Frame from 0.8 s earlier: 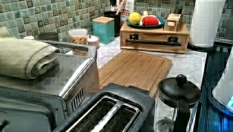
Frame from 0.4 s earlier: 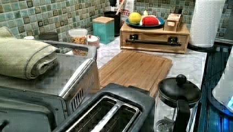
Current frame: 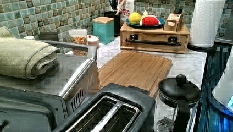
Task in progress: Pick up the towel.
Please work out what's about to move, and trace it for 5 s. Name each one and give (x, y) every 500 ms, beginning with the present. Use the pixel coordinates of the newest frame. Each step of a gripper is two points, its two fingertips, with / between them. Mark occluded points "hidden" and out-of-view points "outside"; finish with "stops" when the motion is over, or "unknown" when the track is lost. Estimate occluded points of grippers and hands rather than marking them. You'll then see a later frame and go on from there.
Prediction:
folded green towel: (24, 56) (24, 56) (24, 56) (24, 56) (24, 56) (24, 56) (24, 56) (24, 56) (24, 57) (21, 52) (34, 40)
black robot gripper: (114, 10)/(101, 0) (101, 11)/(88, 0) (88, 12)/(75, 0) (75, 13)/(60, 4) (61, 15)/(44, 11) (53, 13)/(32, 4) (49, 17)/(26, 5) (38, 30)/(14, 23) (35, 43)/(10, 49) (25, 46)/(10, 53) (35, 34)/(25, 39)

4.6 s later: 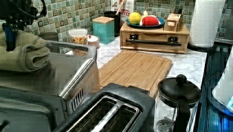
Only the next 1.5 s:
folded green towel: (21, 50) (37, 38) (53, 26) (69, 13)
black robot gripper: (21, 45)/(10, 51) (39, 31)/(29, 36) (56, 17)/(48, 22) (74, 3)/(67, 8)

